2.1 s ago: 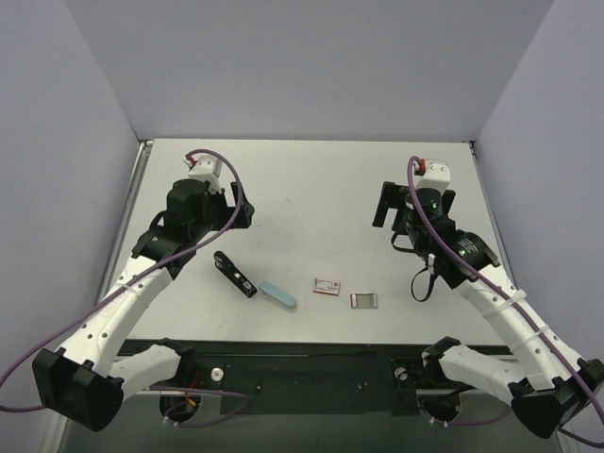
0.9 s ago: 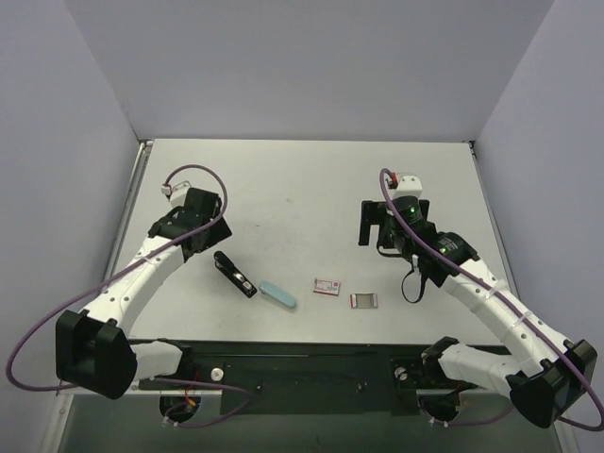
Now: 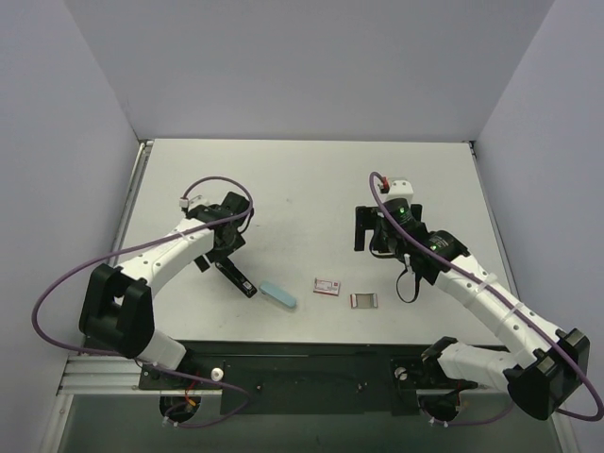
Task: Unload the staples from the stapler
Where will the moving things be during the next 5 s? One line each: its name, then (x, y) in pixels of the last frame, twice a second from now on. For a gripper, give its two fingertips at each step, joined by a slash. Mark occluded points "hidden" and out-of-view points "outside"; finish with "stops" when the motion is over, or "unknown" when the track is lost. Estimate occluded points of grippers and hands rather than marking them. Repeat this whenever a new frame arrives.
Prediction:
black stapler: (235, 274) (235, 274) (234, 275) (234, 273) (236, 263) (255, 258) (275, 254) (293, 277) (295, 294) (294, 302) (294, 303)
robot's left gripper: (204, 265)/(229, 249) (209, 268)/(231, 253) (213, 269)/(227, 258) (215, 268)/(224, 261) (222, 252)/(233, 247) (236, 231)/(247, 230) (264, 236)/(273, 239) (288, 257)/(292, 266) (292, 277)/(293, 287) (292, 282)/(292, 293) (292, 284)/(291, 295)
robot's right gripper: (358, 236)/(393, 235) (357, 239)/(391, 237) (355, 240)/(389, 238) (354, 241)/(388, 238) (354, 241)/(388, 238) (353, 240)/(387, 238) (346, 243)/(377, 233) (318, 280)/(337, 252) (312, 288)/(319, 258) (302, 291)/(305, 270) (301, 292)/(303, 276)

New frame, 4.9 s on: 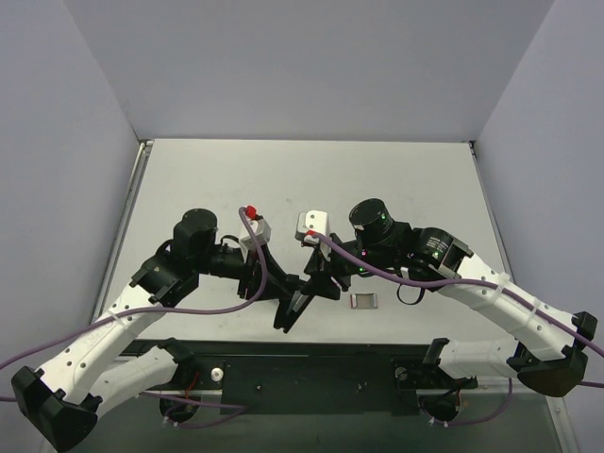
black stapler: (294, 303) (294, 304) (293, 304) (291, 306) (290, 307) (294, 309) (293, 305) (293, 292) (292, 283) (290, 277) (288, 267)
robot's left gripper: (292, 283)/(292, 295) (292, 285)/(291, 296) (291, 287)/(290, 299) (292, 288)/(291, 300) (292, 287)/(292, 299) (288, 284)/(288, 296) (289, 280)/(289, 293) (289, 272)/(292, 283) (287, 262)/(291, 273) (287, 254)/(292, 263) (283, 242)/(291, 250)
robot's right gripper: (302, 290)/(303, 276) (298, 293)/(300, 279) (299, 294)/(299, 292) (301, 296)/(302, 294) (303, 296)/(303, 293) (320, 309)/(320, 307) (317, 305)/(319, 298) (317, 288)/(324, 272) (307, 254)/(307, 254) (297, 251)/(297, 251) (300, 252)/(300, 252)

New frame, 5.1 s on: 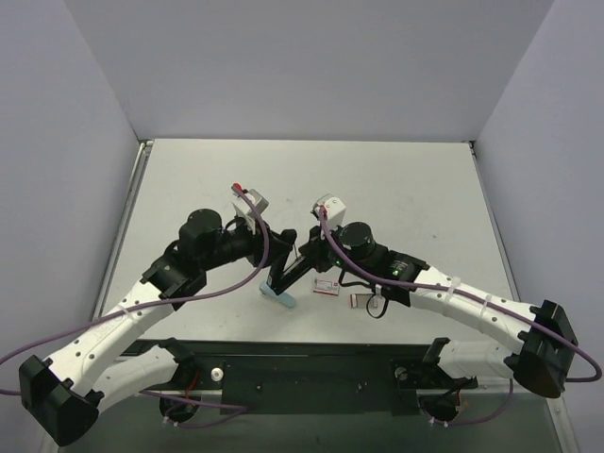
black stapler: (288, 264) (287, 246) (284, 235) (285, 224) (286, 221) (287, 218) (284, 213) (277, 211) (268, 215) (261, 216) (258, 215)
robot's left gripper: (284, 238)/(292, 245) (280, 218)/(290, 223) (279, 203)/(289, 207) (280, 186)/(291, 189) (287, 179)/(298, 181) (290, 168)/(301, 170) (280, 164)/(292, 166) (268, 178)/(279, 180) (256, 180)/(268, 182) (241, 181)/(254, 182) (238, 183)/(250, 182)
robot's right gripper: (299, 249)/(299, 249) (297, 237)/(297, 237) (291, 235)/(291, 235) (287, 239)/(287, 239) (283, 241)/(283, 241) (281, 241)/(281, 241) (286, 236)/(286, 236) (301, 229)/(301, 229) (300, 250)/(300, 250) (291, 261)/(291, 261) (282, 258)/(282, 258)

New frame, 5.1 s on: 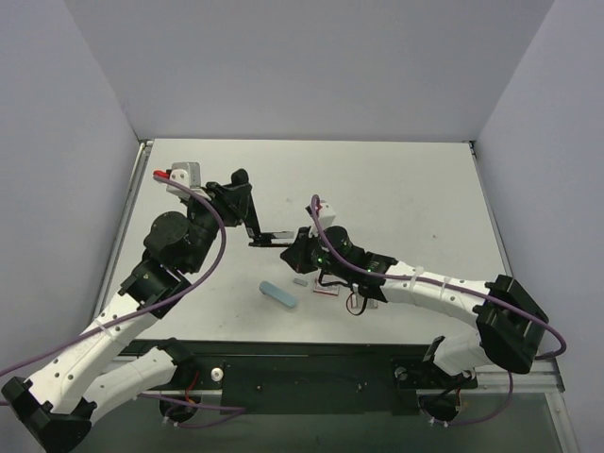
black stapler: (258, 215) (269, 220) (288, 231) (302, 247) (305, 259) (304, 269) (308, 279) (308, 263) (307, 238) (258, 202) (249, 205)
robot's left gripper: (237, 184)/(249, 183) (244, 191)/(255, 192) (283, 210)/(292, 213) (297, 223)/(303, 230) (304, 238)/(307, 248) (307, 248)/(308, 260) (316, 260)/(316, 272) (317, 252)/(320, 264) (299, 223)/(308, 231) (249, 189)/(261, 191) (237, 188)/(248, 189)
robot's right gripper: (281, 255)/(281, 255) (290, 235)/(290, 235) (305, 223)/(305, 223) (345, 237)/(345, 237) (336, 266)/(336, 266) (317, 270)/(317, 270) (313, 276)/(313, 276) (325, 265)/(325, 265) (350, 236)/(350, 236) (350, 247)/(350, 247) (342, 253)/(342, 253)

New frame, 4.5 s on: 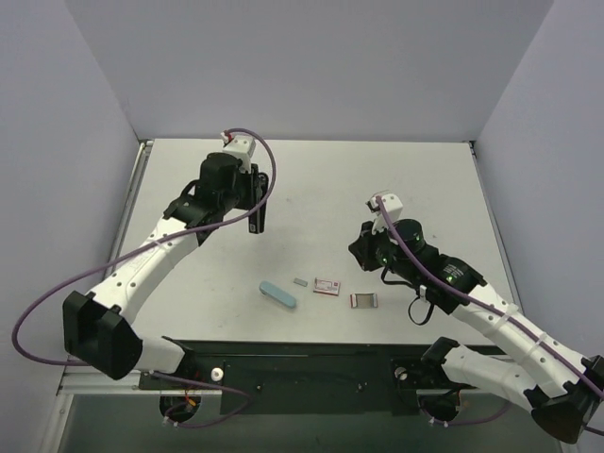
black stapler: (258, 202) (249, 205) (243, 204) (243, 199) (242, 201) stops
robot's left gripper: (249, 189)/(261, 191) (237, 188)/(248, 189) (235, 196)/(246, 197) (239, 187)/(249, 187) (238, 189)/(248, 190) (227, 188)/(253, 191) (231, 195)/(260, 198) (237, 233)/(256, 234) (259, 286)/(259, 286) (262, 301)/(262, 301) (268, 305)/(268, 305)
robot's right gripper: (349, 247)/(349, 247) (342, 253)/(342, 253) (341, 254)/(341, 254) (339, 256)/(339, 256) (338, 257)/(341, 256) (338, 256)/(343, 254) (329, 268)/(336, 264) (315, 282)/(322, 278) (312, 280)/(312, 280) (302, 284)/(302, 284) (291, 289)/(291, 289)

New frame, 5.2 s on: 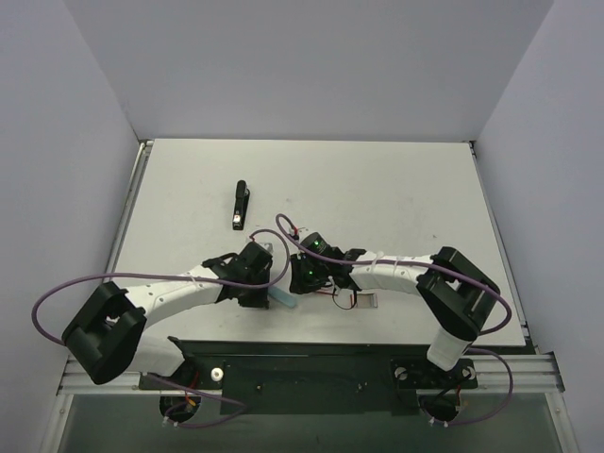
robot's left gripper: (267, 306)/(267, 306) (266, 288)/(266, 288) (273, 274)/(273, 274) (255, 268)/(255, 268) (265, 302)/(265, 302) (268, 300)/(268, 300) (268, 286)/(268, 286) (265, 278)/(265, 278) (266, 295)/(266, 295) (270, 293)/(270, 293) (271, 284)/(271, 284)
robot's right gripper: (290, 290)/(290, 290) (282, 284)/(282, 284) (278, 284)/(278, 284) (283, 283)/(283, 283) (285, 284)/(285, 284) (282, 287)/(282, 287) (279, 276)/(279, 276) (283, 273)/(283, 273) (288, 285)/(288, 285) (280, 290)/(280, 290) (278, 274)/(278, 274)

